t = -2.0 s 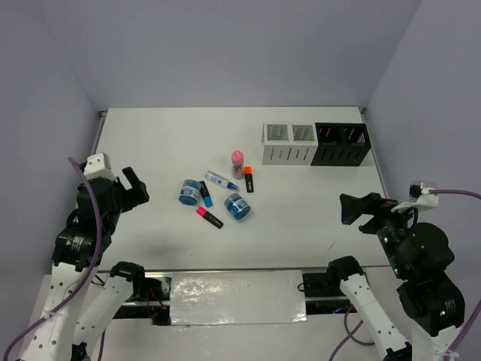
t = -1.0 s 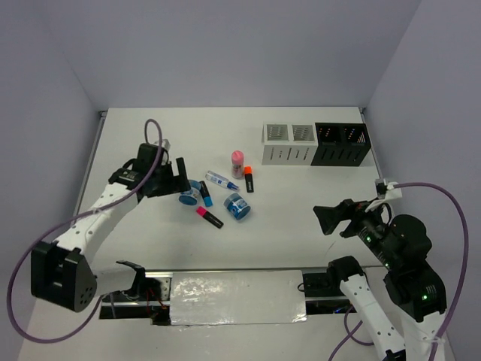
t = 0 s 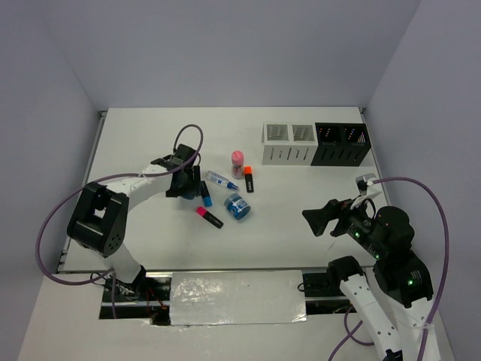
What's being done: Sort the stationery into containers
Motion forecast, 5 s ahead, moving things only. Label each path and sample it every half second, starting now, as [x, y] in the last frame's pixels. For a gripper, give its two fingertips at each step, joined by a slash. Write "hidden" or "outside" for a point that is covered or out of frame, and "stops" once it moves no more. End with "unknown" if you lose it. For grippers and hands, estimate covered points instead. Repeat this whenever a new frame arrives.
blue jar: [190, 190] [189, 188] [188, 187] [187, 187] [203, 187] [212, 191] [220, 188] [234, 174] [282, 147] hidden hidden
robot's left gripper: [177, 196]/[196, 194] [174, 193]/[196, 193] [175, 190]/[194, 190] [170, 193]/[190, 191] [190, 192]/[207, 195] [209, 194]/[222, 205] [209, 193]/[222, 205] [206, 191]/[222, 205] [156, 187]/[184, 186] [150, 195]/[178, 196] [155, 196]/[182, 198]
robot's right gripper: [304, 210]/[327, 204] [302, 211]/[324, 205] [301, 211]/[324, 205] [290, 206]/[308, 199] [252, 177]/[267, 177] [208, 179]/[228, 177] [207, 189]/[225, 185] [213, 186]/[227, 182] [309, 134]/[329, 139] [342, 117]/[361, 126] [355, 114]/[373, 123]

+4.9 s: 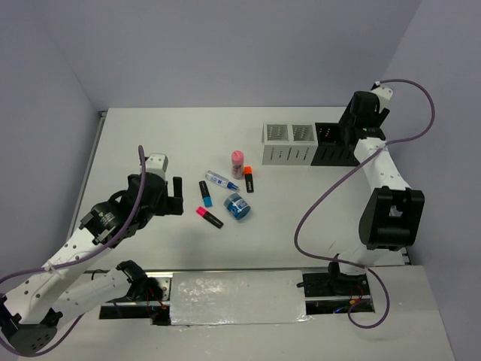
blue jar: [238, 206] [238, 206] [238, 206] [238, 206] [238, 206] [238, 206] [238, 206] [238, 206] hidden hidden [256, 218]
robot's left gripper: [154, 196]/[182, 198] [156, 196]/[183, 198] [158, 196]/[185, 199] [158, 195]/[185, 198] [165, 197]/[192, 199] [227, 210]/[251, 200] [231, 218]/[249, 202] [229, 217]/[246, 203] [229, 218]/[246, 209] [245, 217]/[258, 233] [253, 213]/[263, 233]
robot's right gripper: [353, 117]/[370, 126] [352, 119]/[369, 126] [353, 119]/[371, 126] [349, 120]/[370, 129] [339, 115]/[360, 127] [305, 149]/[330, 157] [303, 157]/[329, 161] [296, 160]/[321, 162] [295, 161]/[319, 162] [276, 173]/[292, 169] [259, 202]/[273, 196]

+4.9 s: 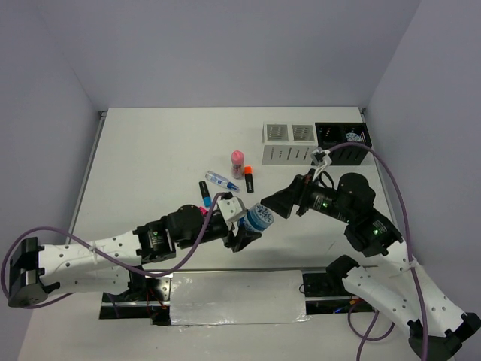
blue jar: [256, 219] [256, 217] [253, 212] [315, 159] hidden hidden hidden hidden hidden hidden hidden
robot's left gripper: [252, 213]/[261, 234] [254, 211]/[263, 232] [248, 201]/[263, 227] [189, 183]/[220, 188] [160, 200]/[190, 206] [169, 202]/[198, 210] [166, 201]/[195, 209] [166, 201]/[195, 209] [166, 202]/[196, 209] [163, 198]/[192, 203] [204, 178]/[230, 184]
robot's right gripper: [261, 199]/[274, 193] [252, 210]/[265, 204] [249, 210]/[259, 205] [313, 136]/[331, 144] [354, 118]/[370, 129] [354, 115]/[371, 124] [353, 114]/[370, 123] [356, 117]/[372, 127] [350, 119]/[371, 131] [336, 115]/[359, 127] [286, 147]/[311, 149]

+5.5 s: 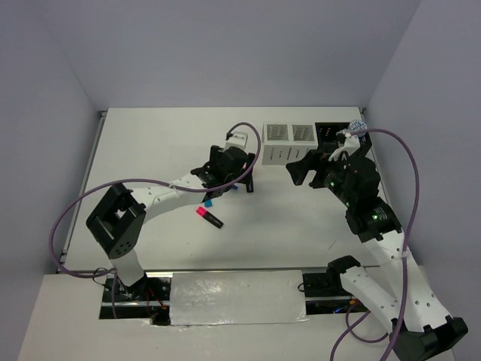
pink-capped tube: hidden [240, 160] [246, 156] [251, 155] [251, 155] [252, 154] [235, 147] [219, 134] [222, 147] [222, 156] [221, 154]
robot's left gripper: [222, 165]/[245, 170] [228, 161]/[240, 163] [229, 159]/[241, 161] [232, 133]/[250, 138] [238, 148]/[253, 155] [240, 157]/[253, 163] [228, 154]/[240, 159] [211, 134]/[223, 141] [212, 156]/[221, 165] [214, 165]/[223, 174] [210, 157]/[220, 165]
robot's right gripper: [288, 164]/[311, 163] [282, 172]/[304, 170] [282, 171]/[303, 169] [280, 172]/[301, 170] [279, 173]/[300, 170] [278, 174]/[299, 171] [278, 174]/[299, 170] [256, 144]/[273, 149] [226, 139]/[243, 143] [211, 137]/[219, 138] [212, 150]/[222, 148]

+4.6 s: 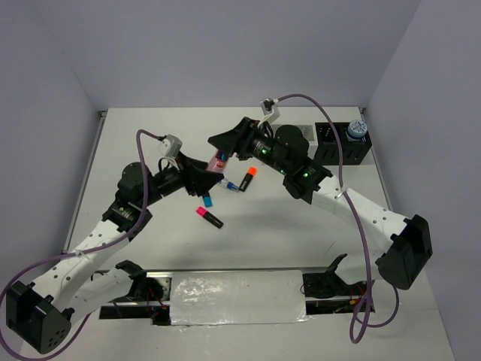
pink-capped tube: [221, 156] [221, 153] [224, 152] hidden hidden [328, 132] [327, 136] stops
robot's left gripper: [214, 165]/[223, 174] [211, 157]/[221, 165] [215, 162]/[223, 172] [169, 148]/[196, 149] [155, 190]/[181, 193] [155, 190]/[182, 193] [154, 190]/[181, 192] [169, 186]/[194, 185] [199, 176]/[221, 166] [212, 178]/[230, 164] [214, 188]/[227, 179]
robot's right gripper: [209, 139]/[220, 140] [214, 149]/[225, 147] [216, 146]/[225, 144] [291, 111]/[305, 113] [336, 109]/[350, 112] [336, 113]/[348, 116] [327, 111]/[351, 119] [272, 134]/[296, 134] [280, 163]/[301, 162] [285, 176]/[306, 175] [284, 178]/[305, 178]

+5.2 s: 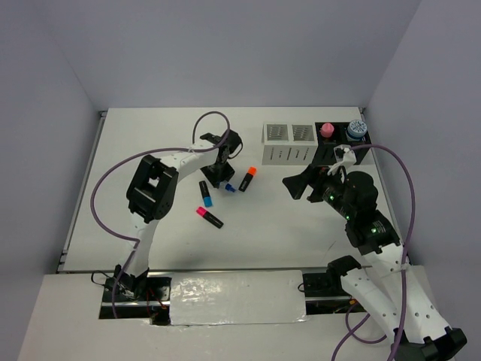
clear glue bottle with blue cap: [219, 182] [222, 179] [241, 179] hidden hidden hidden [260, 177] [299, 129] [304, 131] [302, 134] [300, 138]
robot's left gripper: [217, 187]/[225, 181] [221, 182]/[228, 177] [242, 182]/[250, 175] [252, 184]/[260, 177] [256, 181]/[263, 173] [256, 179]/[263, 171] [242, 175]/[260, 156] [171, 158]/[195, 143] [157, 182]/[186, 179] [158, 191]/[186, 190] [168, 200]/[195, 199]
robot's right gripper: [284, 179]/[305, 178] [275, 187]/[294, 184] [257, 191]/[271, 187] [250, 183]/[263, 181] [250, 177]/[261, 177] [253, 175]/[259, 175] [256, 180]/[264, 178] [299, 128]/[309, 128] [303, 129]/[313, 129] [301, 138]/[312, 138] [293, 125]/[319, 125]

